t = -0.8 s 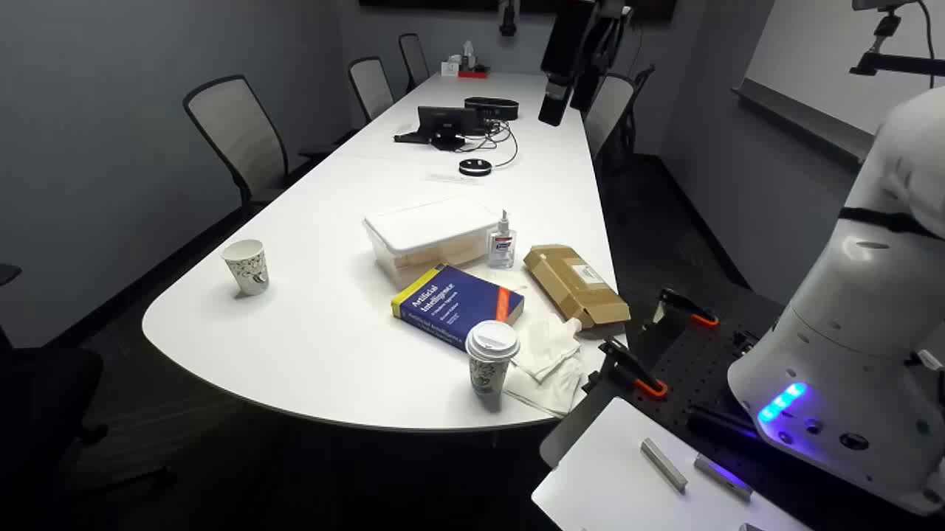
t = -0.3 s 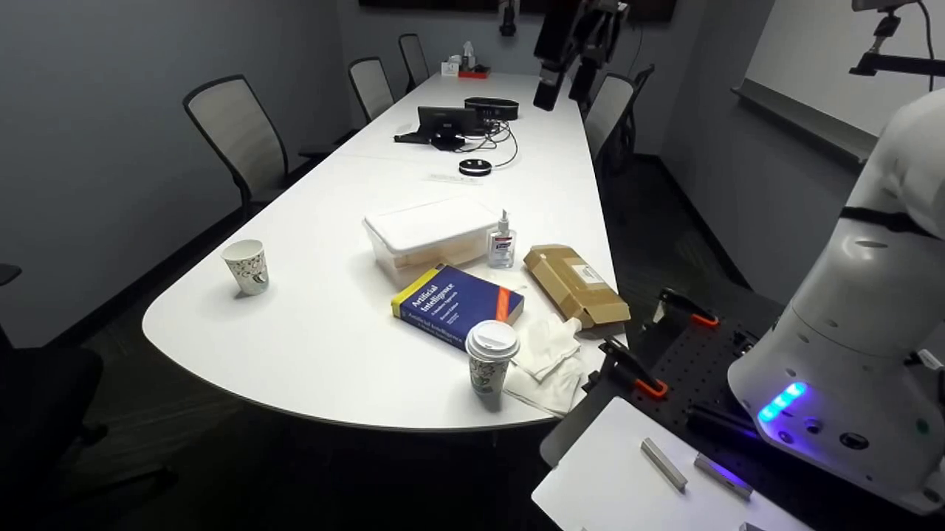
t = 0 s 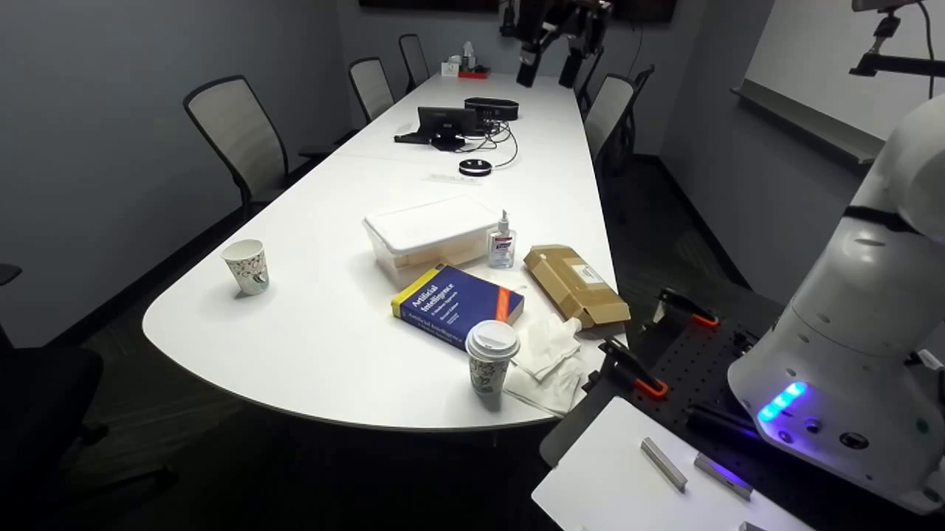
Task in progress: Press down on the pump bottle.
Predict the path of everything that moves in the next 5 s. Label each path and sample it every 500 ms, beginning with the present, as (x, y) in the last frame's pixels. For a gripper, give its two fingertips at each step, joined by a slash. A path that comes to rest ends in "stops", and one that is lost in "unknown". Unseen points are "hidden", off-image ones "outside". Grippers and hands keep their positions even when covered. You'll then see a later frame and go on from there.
gripper: (560, 84)/(522, 83) (525, 86)/(486, 83) (517, 114)/(480, 112) (522, 145)/(487, 142) (525, 159)/(491, 155) (524, 161)/(490, 157) (518, 179)/(483, 177) (516, 186)/(484, 184) (509, 191)/(496, 191) (505, 198)/(504, 198) (506, 204)/(506, 204)

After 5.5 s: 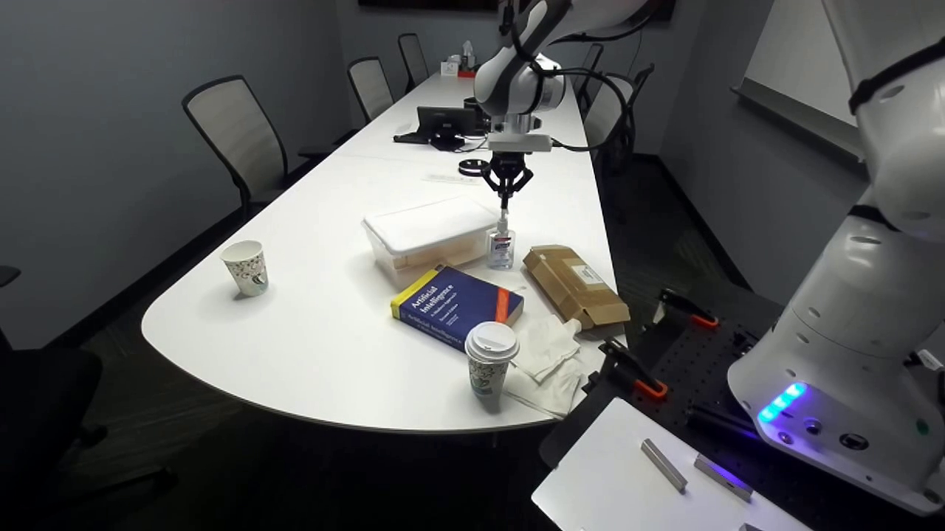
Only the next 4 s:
gripper: (504, 206)/(504, 206) (504, 206)/(503, 206) (504, 208)/(503, 208) (505, 212)/(504, 212) (503, 211)/(503, 211) (502, 211)/(502, 211) (503, 209)/(503, 209) (500, 197)/(500, 197) (505, 170)/(494, 170)

